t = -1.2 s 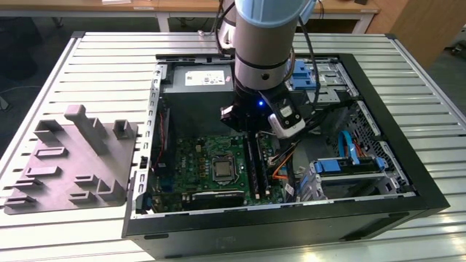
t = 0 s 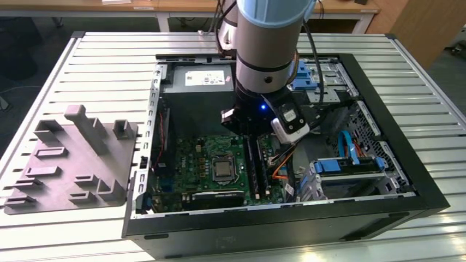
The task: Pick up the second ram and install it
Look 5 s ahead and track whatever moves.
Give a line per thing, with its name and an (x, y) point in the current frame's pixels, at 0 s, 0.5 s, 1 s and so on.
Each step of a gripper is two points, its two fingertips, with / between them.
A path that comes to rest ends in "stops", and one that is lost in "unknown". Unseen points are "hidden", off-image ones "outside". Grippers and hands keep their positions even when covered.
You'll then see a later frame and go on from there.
gripper: (255, 145)/(254, 145) (256, 151)/(255, 151) (256, 156)/(256, 156) (257, 160)/(257, 160) (258, 165)/(258, 165) (259, 169)/(259, 169) (259, 173)/(259, 173) (260, 176)/(259, 176) stops

